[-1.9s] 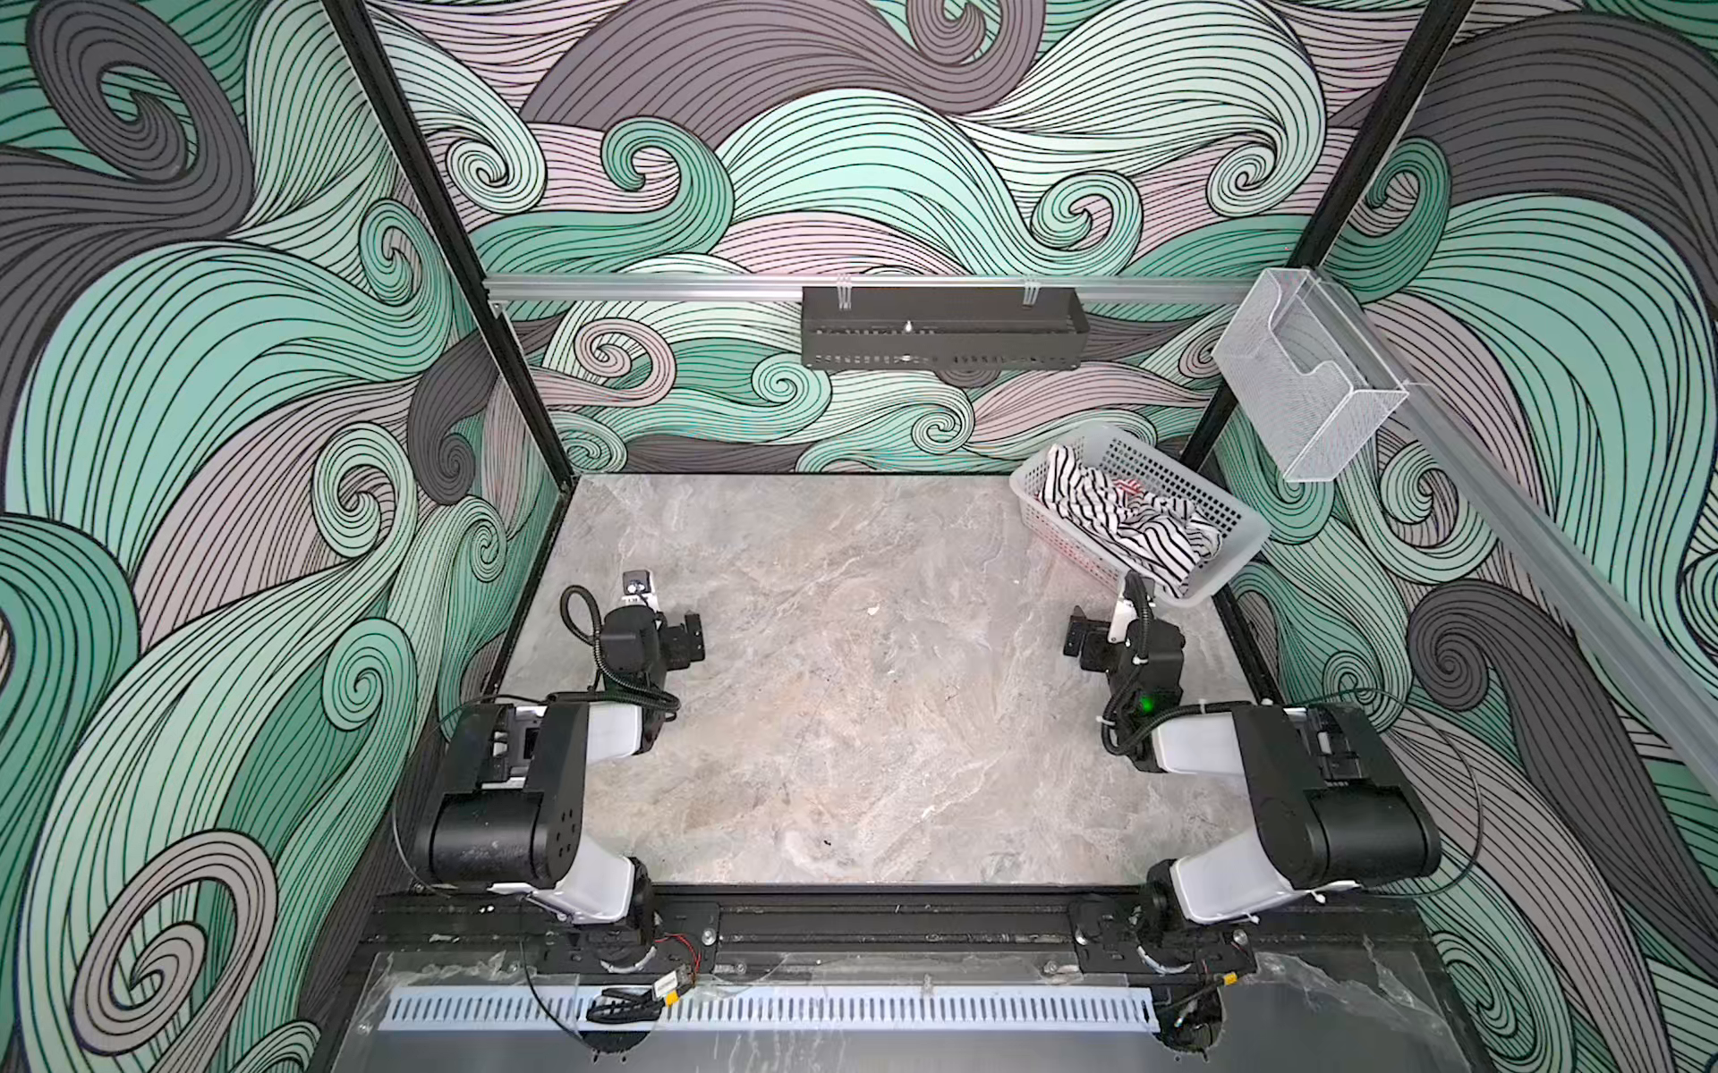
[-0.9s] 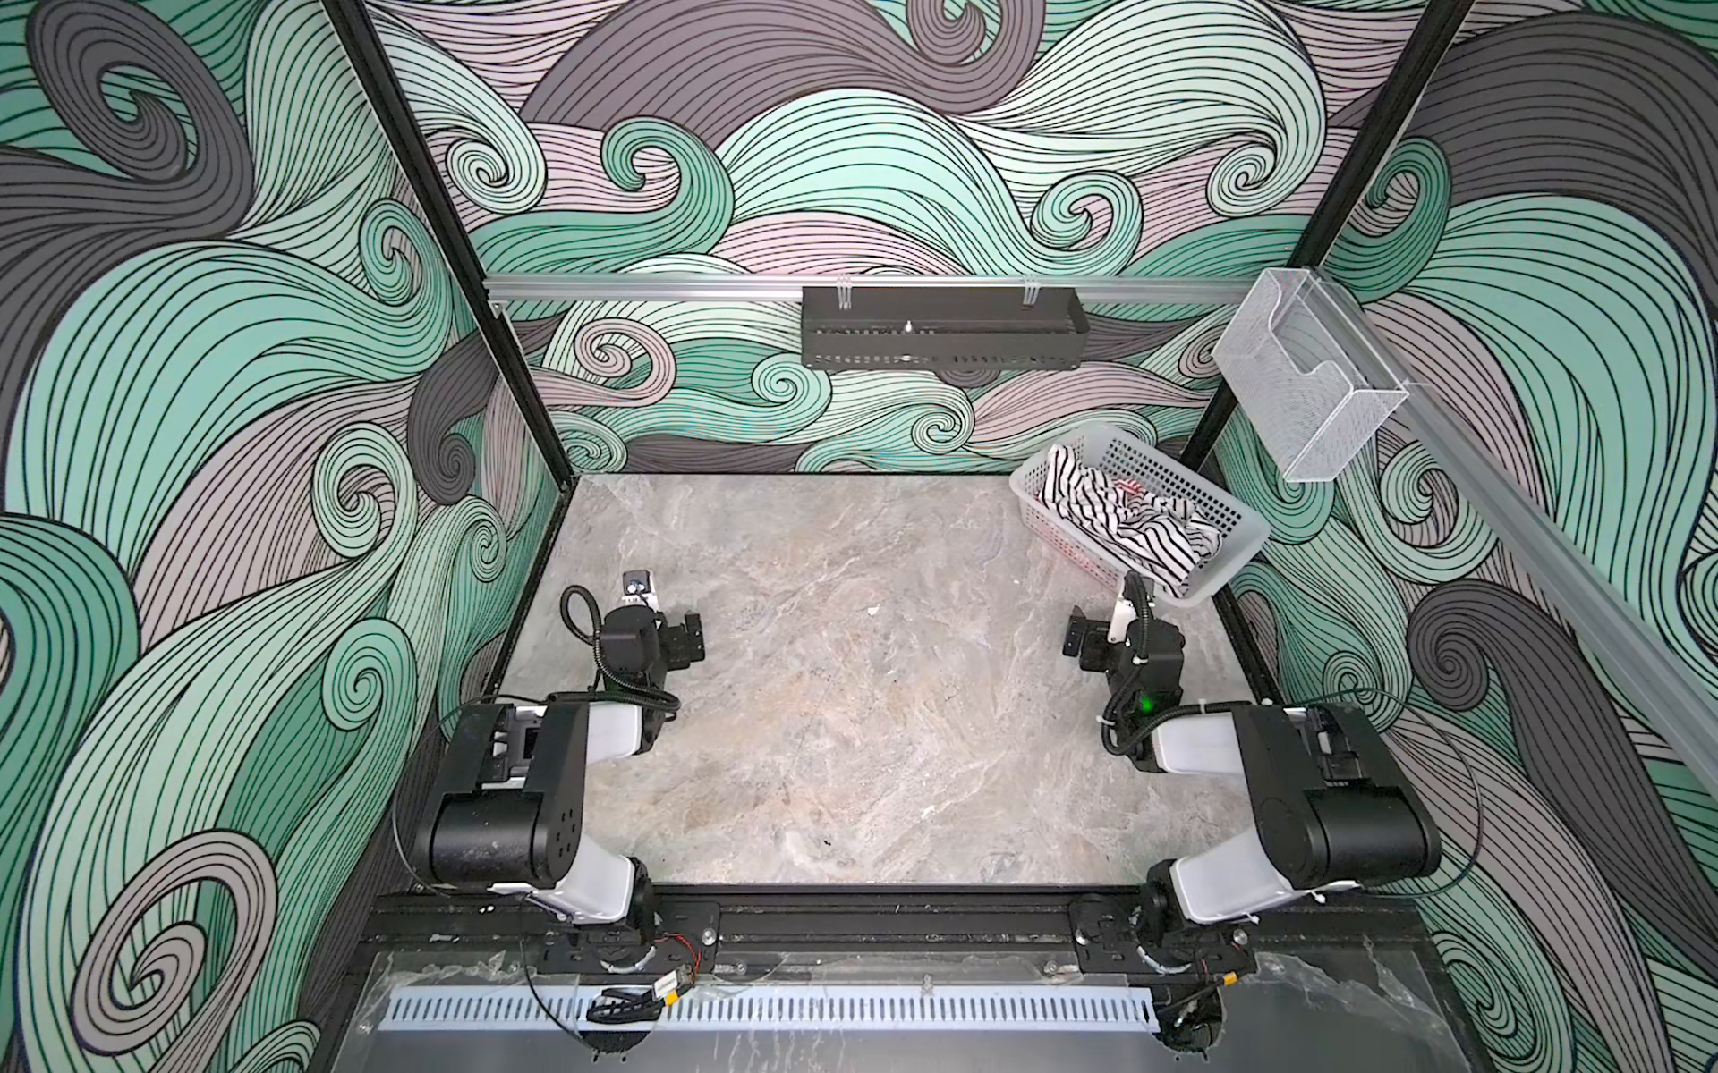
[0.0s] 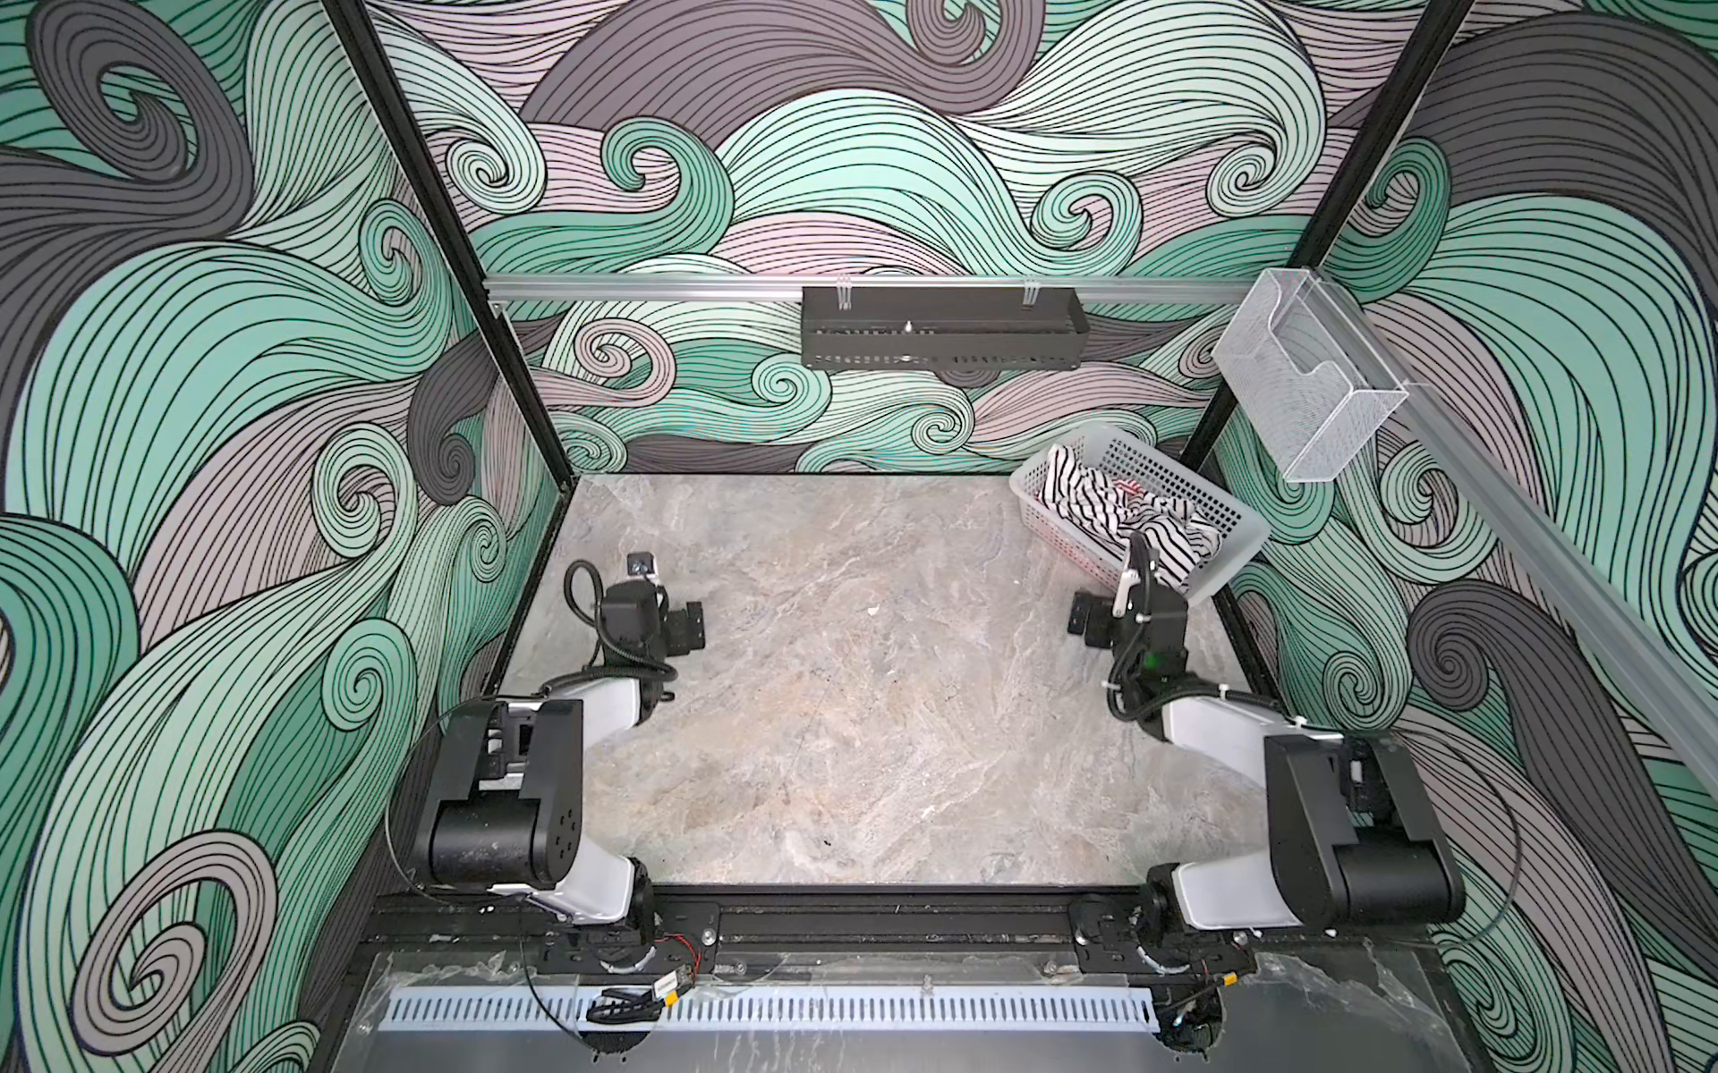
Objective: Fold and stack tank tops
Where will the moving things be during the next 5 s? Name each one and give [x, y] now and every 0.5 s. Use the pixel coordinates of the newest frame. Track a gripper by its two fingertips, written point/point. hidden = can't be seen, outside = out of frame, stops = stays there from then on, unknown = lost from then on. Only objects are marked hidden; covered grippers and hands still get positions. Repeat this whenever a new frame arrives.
black-and-white striped tank top: [1125, 515] [1125, 515] [1125, 515] [1125, 515] [1123, 515] [1117, 517] [1110, 532] [1068, 539] [934, 591] [855, 622] [857, 621]
white plastic basket: [1138, 512] [1138, 512] [1138, 512] [1138, 512] [1138, 512] [1135, 514] [1118, 532] [1101, 558] [1112, 550] stops
red-and-white striped tank top: [1117, 528] [1117, 528] [1117, 528] [1117, 528] [1117, 528] [1114, 532] [1103, 555] [1106, 590] [1098, 572] stops
robot's left gripper: [628, 613]/[690, 607] [652, 560]/[709, 562] [660, 602]/[716, 614] [655, 618]/[712, 632] [652, 617]/[710, 631] [650, 614]/[708, 627] [650, 615]/[708, 627] [657, 619]/[714, 630] [654, 621]/[711, 631] [651, 625]/[709, 636] [703, 643]/[754, 662]
robot's right gripper: [1081, 591]/[1147, 599] [1135, 513]/[1200, 541] [1138, 549]/[1183, 573] [1137, 533]/[1183, 563] [1134, 556]/[1145, 564] [1129, 517]/[1130, 518] [1101, 538]/[1103, 539] [1048, 457]/[1050, 457] [913, 388]/[915, 388] [835, 528]/[837, 528] [869, 548]/[871, 548]

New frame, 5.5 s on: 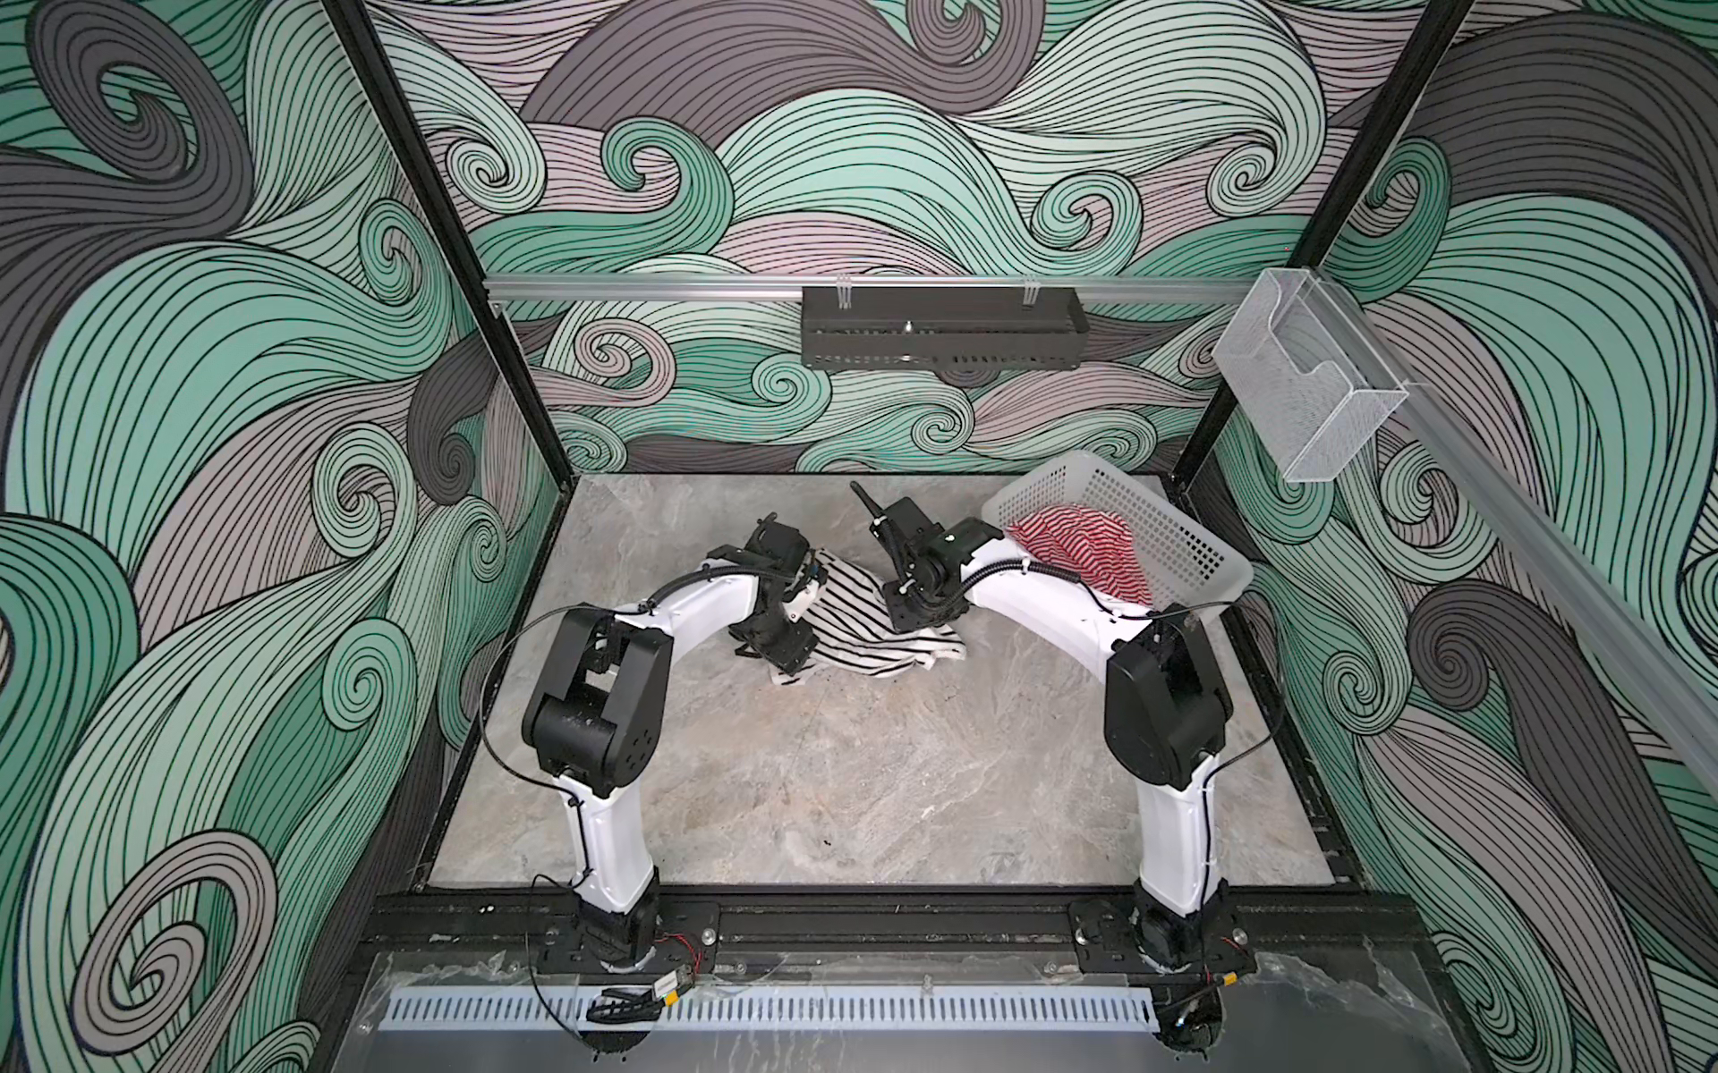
black-and-white striped tank top: [859, 620] [850, 621] [842, 622] [832, 623] [819, 625] [805, 627] [758, 612] [726, 613] [722, 614] [732, 617] [773, 630]
robot's left gripper: [765, 641]/[801, 665] [743, 625]/[762, 645] [682, 535]/[713, 553] [730, 606]/[768, 631] [714, 607]/[757, 632] [773, 650]/[797, 674] [737, 567]/[737, 567] [659, 588]/[681, 600] [639, 580]/[673, 595] [668, 607]/[701, 621] [704, 624]/[734, 641]
robot's right gripper: [903, 618]/[928, 612] [919, 641]/[944, 636] [890, 656]/[913, 653] [838, 669]/[839, 669] [770, 635]/[799, 639] [862, 646]/[888, 651] [860, 639]/[885, 644] [805, 636]/[831, 639] [750, 679]/[776, 678] [783, 666]/[784, 666] [827, 593]/[827, 593]

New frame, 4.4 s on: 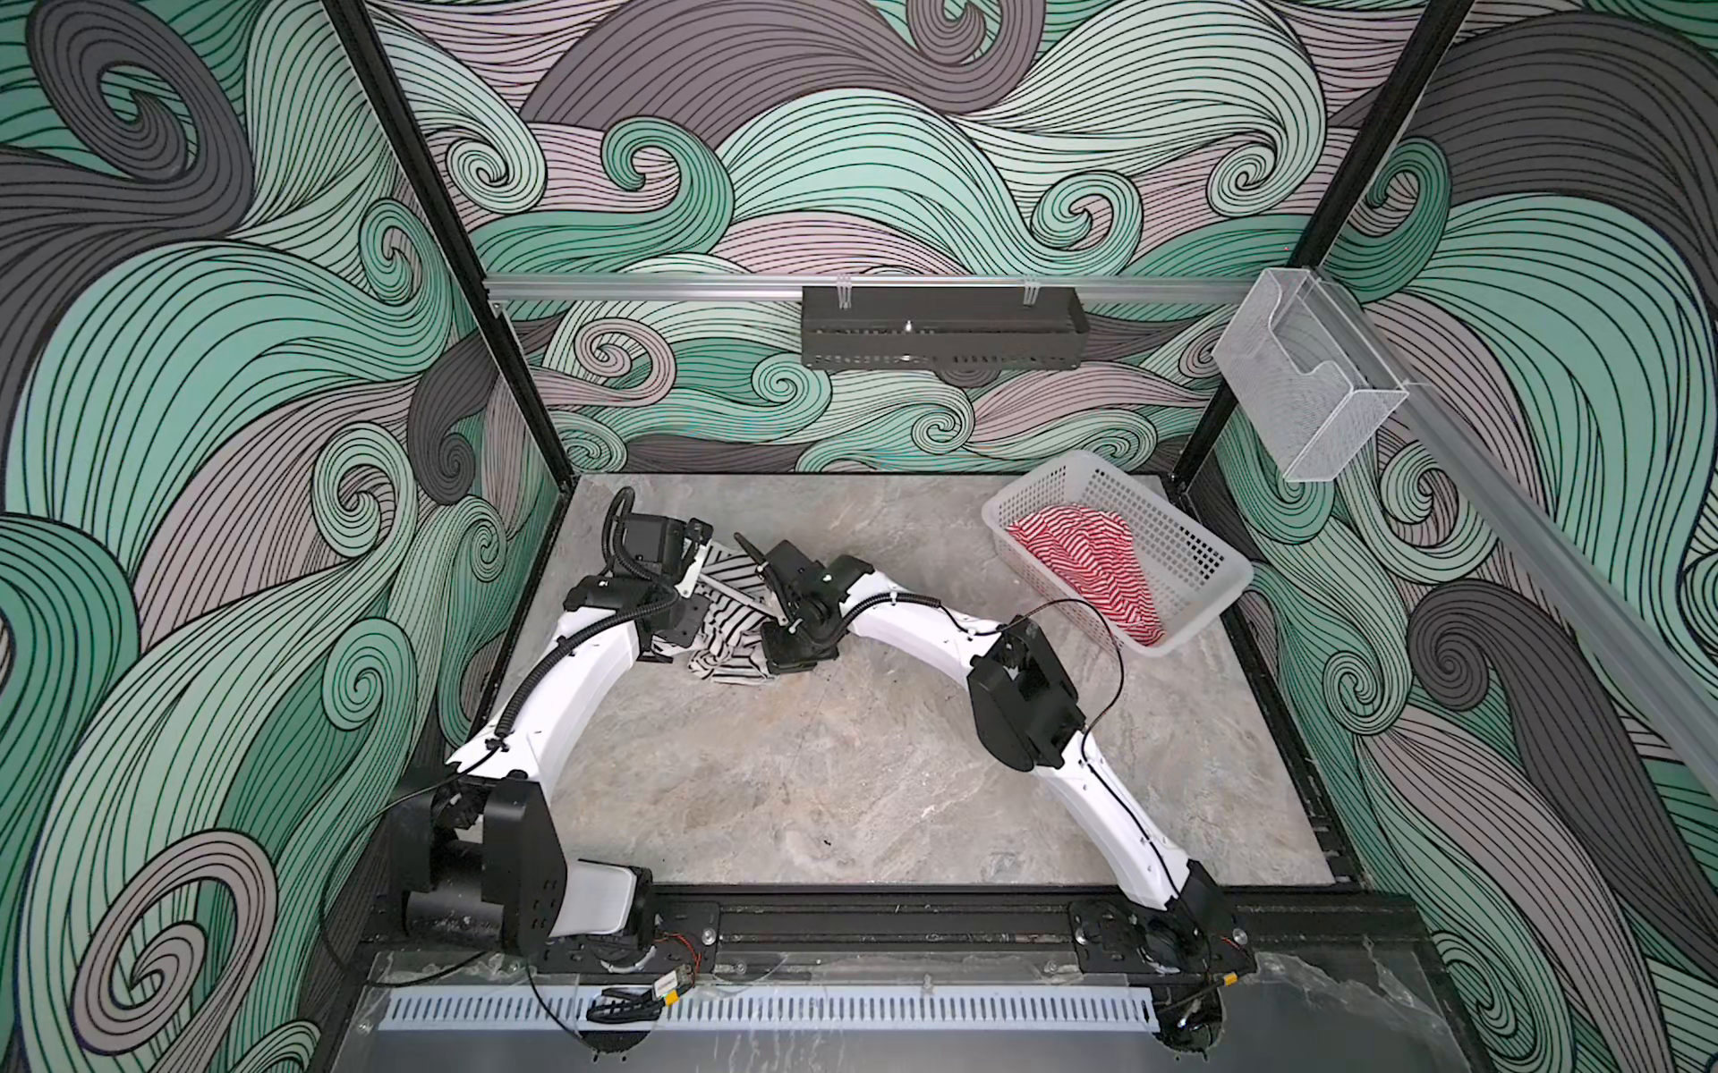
black-and-white striped tank top: [722, 614] [770, 628] [782, 641] [780, 645] [774, 642] [773, 641] [773, 641] [773, 641] [773, 641] [771, 637] [760, 623]
robot's left gripper: [658, 601]/[692, 615] [693, 619]/[725, 635] [735, 657]/[761, 677] [721, 604]/[740, 623] [701, 589]/[726, 608] [691, 608]/[719, 628] [693, 614]/[720, 633] [691, 614]/[719, 633] [690, 610]/[718, 629] [724, 631]/[750, 652] [829, 665]/[844, 696]
robot's right gripper: [778, 669]/[779, 669] [817, 587]/[817, 587] [868, 680]/[880, 672] [892, 717]/[910, 713] [843, 726]/[859, 730] [845, 725]/[862, 728] [847, 716]/[866, 722] [853, 734]/[854, 734] [850, 711]/[851, 711] [840, 594]/[841, 594] [904, 575]/[905, 575]

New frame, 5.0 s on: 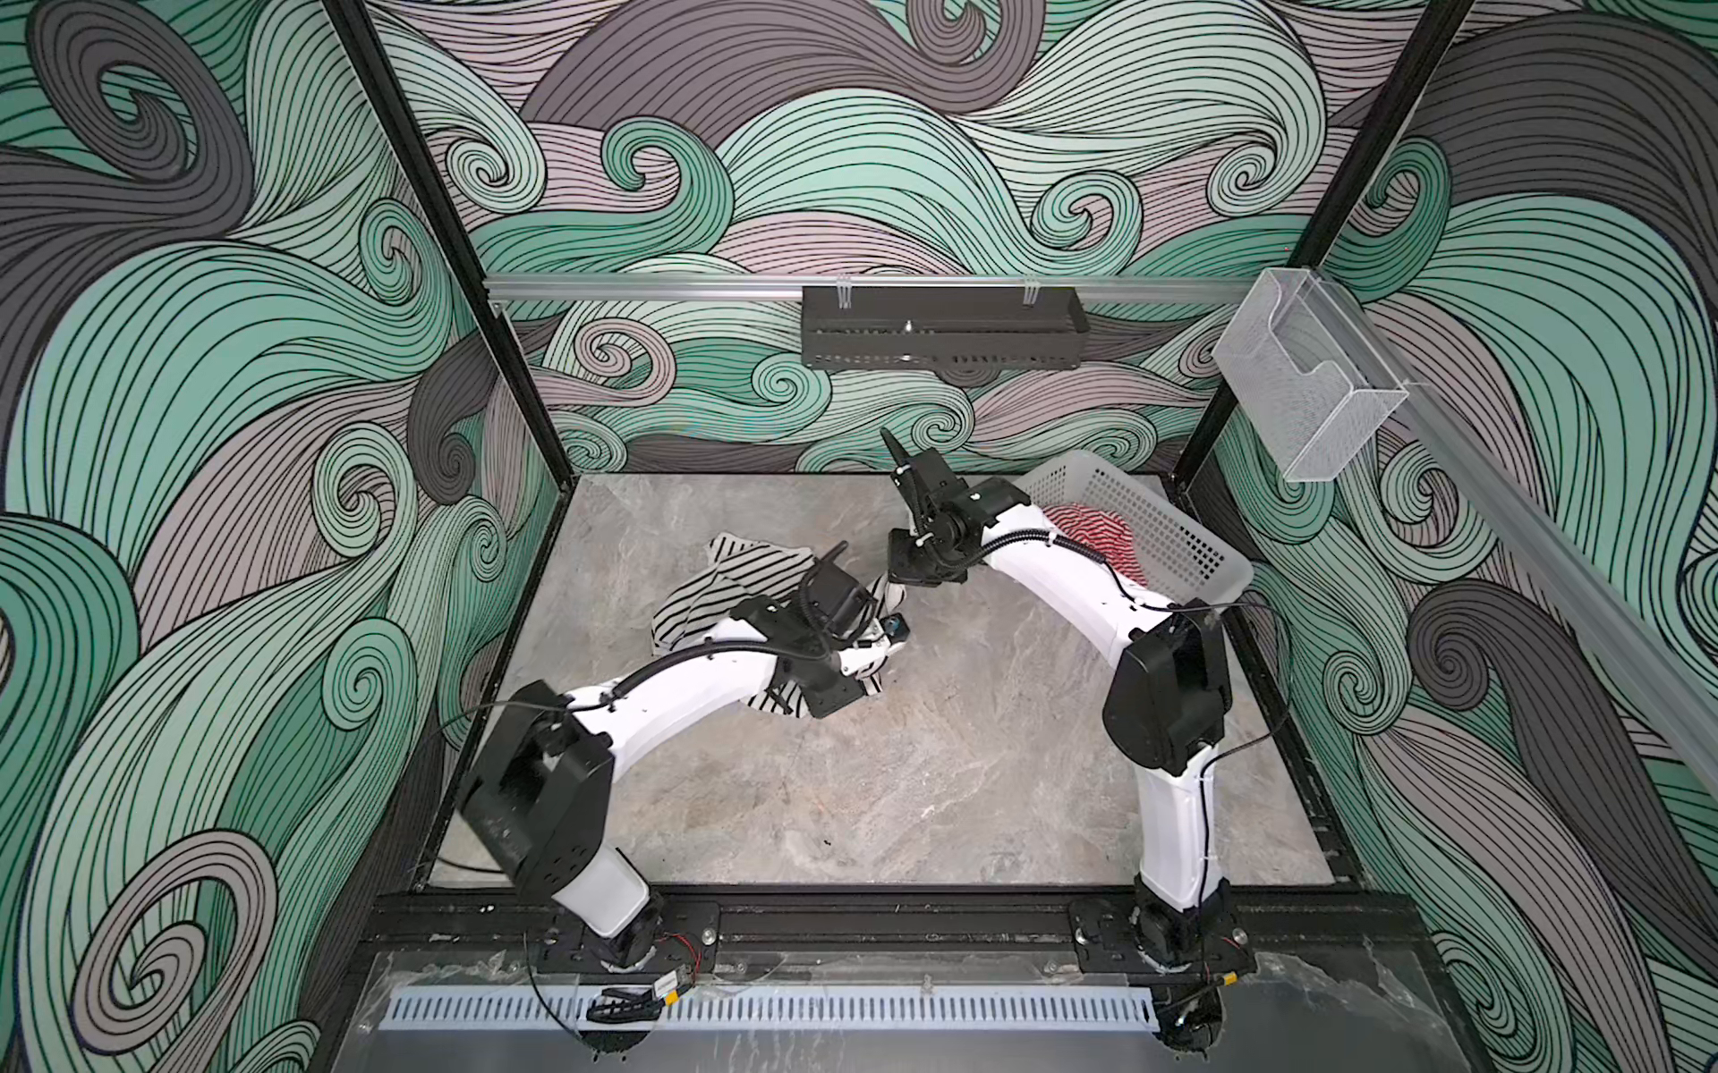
black-and-white striped tank top: [760, 622] [764, 622] [765, 622] [765, 617] [765, 614] [754, 614] [765, 590] [781, 561] [800, 497] [805, 524] [795, 560]
robot's left gripper: [835, 668]/[850, 699] [882, 672]/[894, 704] [898, 667]/[910, 699] [887, 657]/[898, 688] [879, 657]/[890, 685] [854, 661]/[854, 662] [733, 607]/[733, 608] [678, 599]/[679, 600] [623, 362]/[623, 363] [580, 337]/[581, 337] [676, 371]/[676, 371]
robot's right gripper: [906, 575]/[907, 575] [921, 583]/[921, 583] [883, 563]/[883, 563] [851, 517]/[851, 517] [850, 529]/[850, 529] [861, 529]/[861, 529] [927, 527]/[927, 527] [944, 591]/[944, 591] [964, 446]/[964, 446] [1018, 432]/[1019, 432] [931, 418]/[931, 418]

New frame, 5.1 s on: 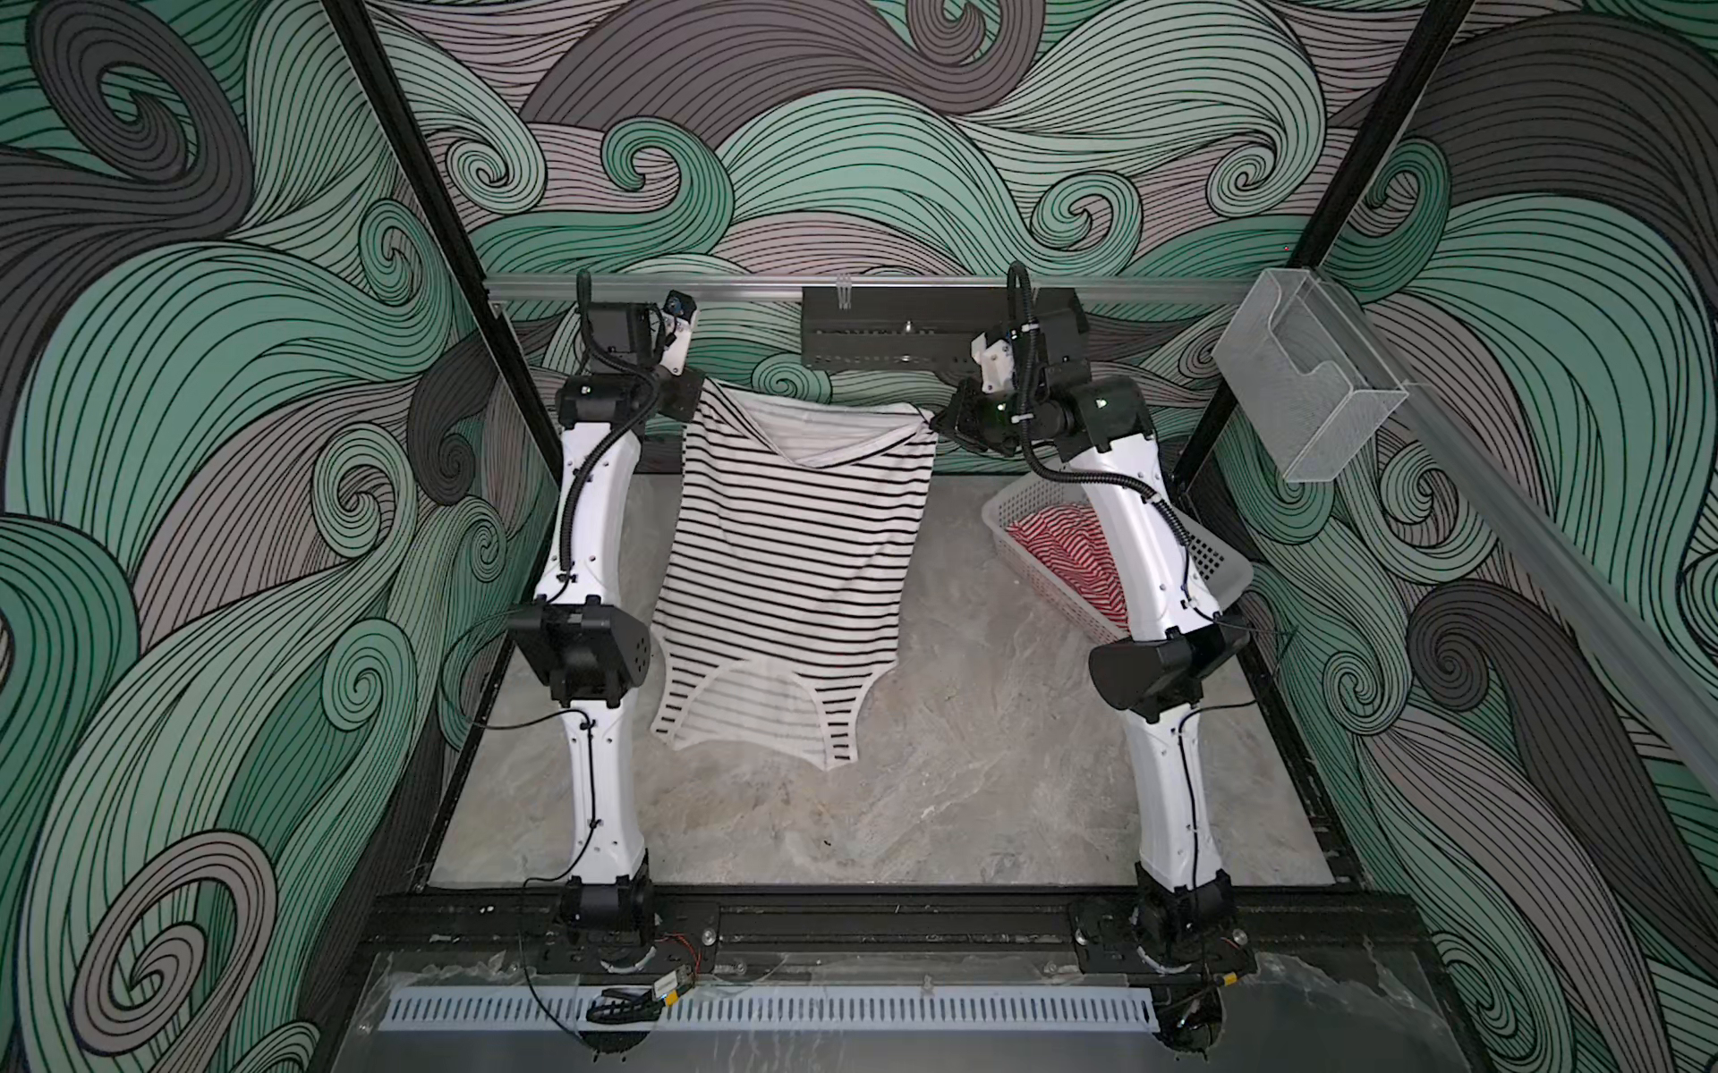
black-and-white striped tank top: [792, 566] [803, 421] [827, 589] [836, 609] [845, 626] stops
robot's left gripper: [683, 374]/[683, 374] [650, 360]/[650, 360] [721, 688]/[721, 688] [717, 692]/[718, 693] [723, 721]/[724, 722] [712, 705]/[721, 721] [755, 677]/[764, 691] [737, 735]/[745, 750] [718, 752]/[724, 770] [731, 745]/[744, 773] [727, 738]/[735, 755]
robot's right gripper: [936, 420]/[937, 421] [972, 415]/[973, 415] [932, 666]/[933, 666] [987, 669]/[988, 670] [998, 697]/[998, 697] [999, 691]/[1014, 693] [955, 678]/[969, 679] [970, 706]/[983, 707] [994, 716]/[1008, 717] [986, 712]/[1008, 714] [998, 720]/[1007, 720]

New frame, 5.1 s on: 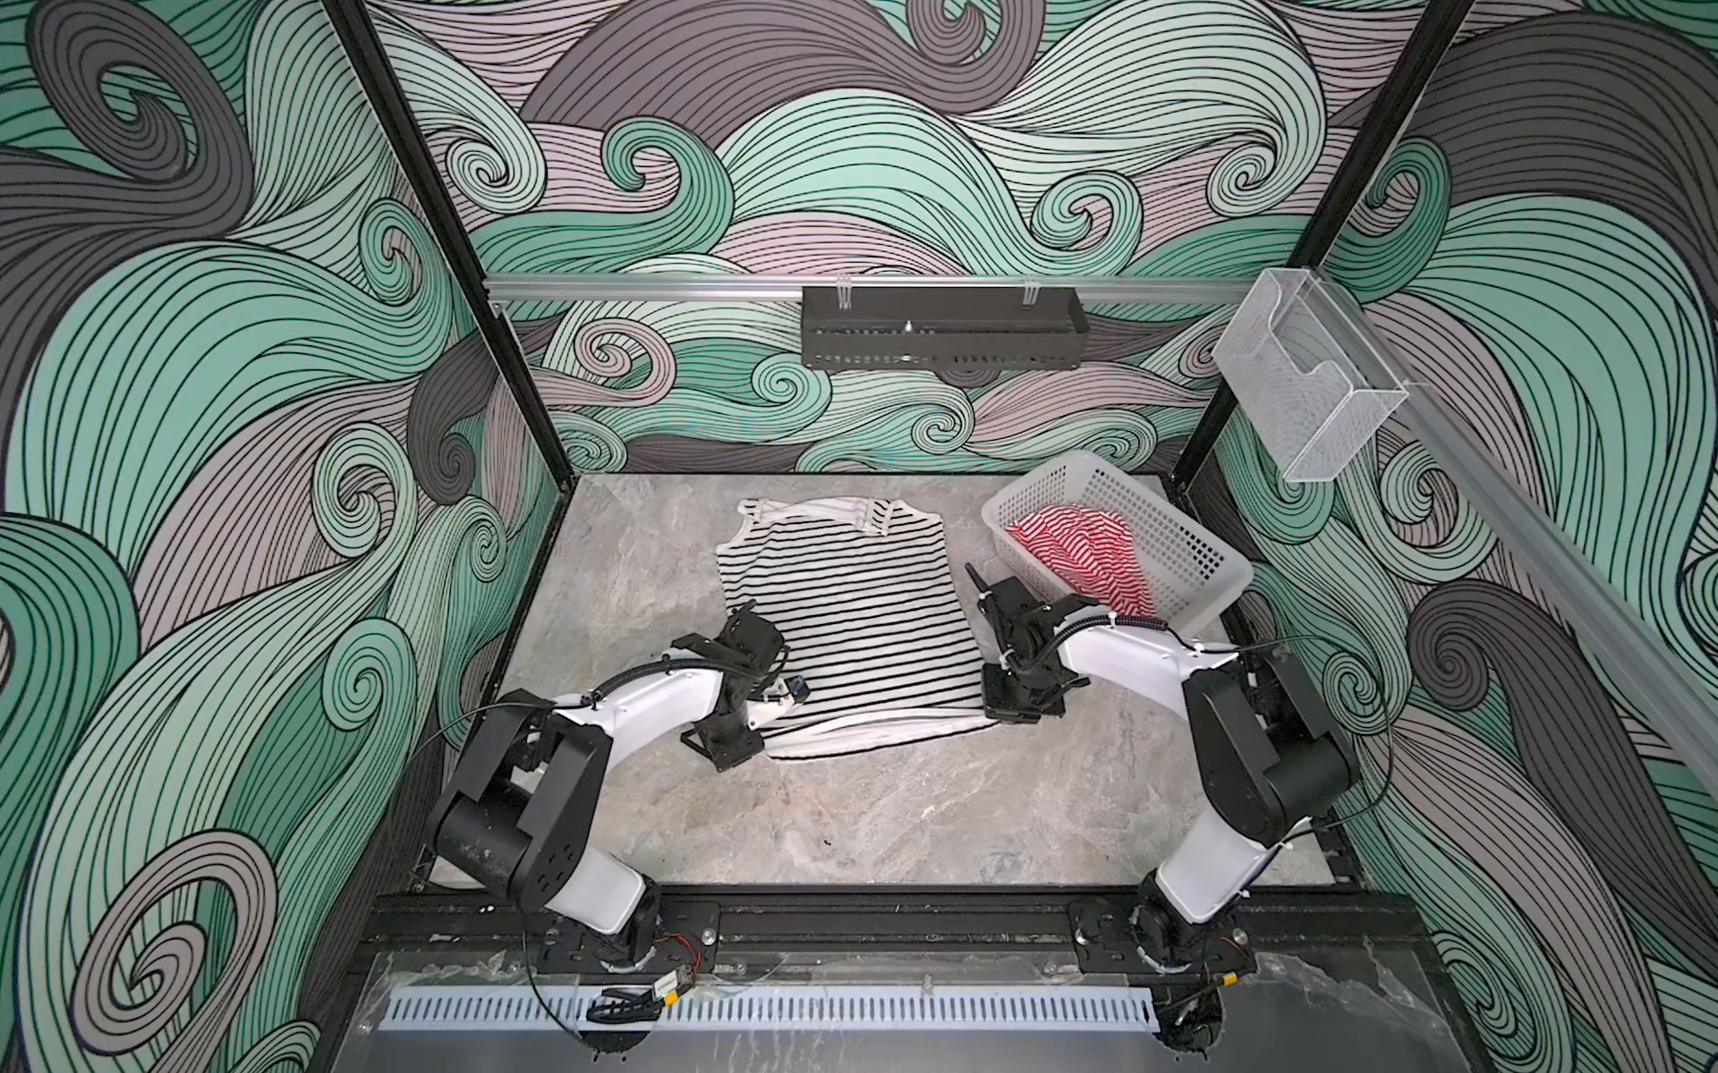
black-and-white striped tank top: [848, 630] [848, 628] [851, 636] [851, 638] [855, 653] [856, 657] [863, 673] [869, 688] stops
robot's left gripper: [726, 742]/[730, 751] [721, 736]/[721, 738] [713, 759]/[715, 769] [767, 713]/[770, 721] [768, 762]/[769, 772] [777, 584]/[783, 592] [751, 616]/[756, 623] [770, 724]/[774, 734] [771, 612]/[782, 630] [771, 589]/[781, 608] [763, 588]/[774, 607]
robot's right gripper: [1003, 720]/[1005, 720] [1016, 722]/[1016, 722] [1011, 699]/[1023, 699] [982, 717]/[987, 717] [999, 711]/[1007, 711] [881, 721]/[892, 720] [939, 718]/[951, 719] [966, 660]/[979, 661] [919, 724]/[933, 722] [914, 748]/[929, 747] [914, 748]/[929, 747]

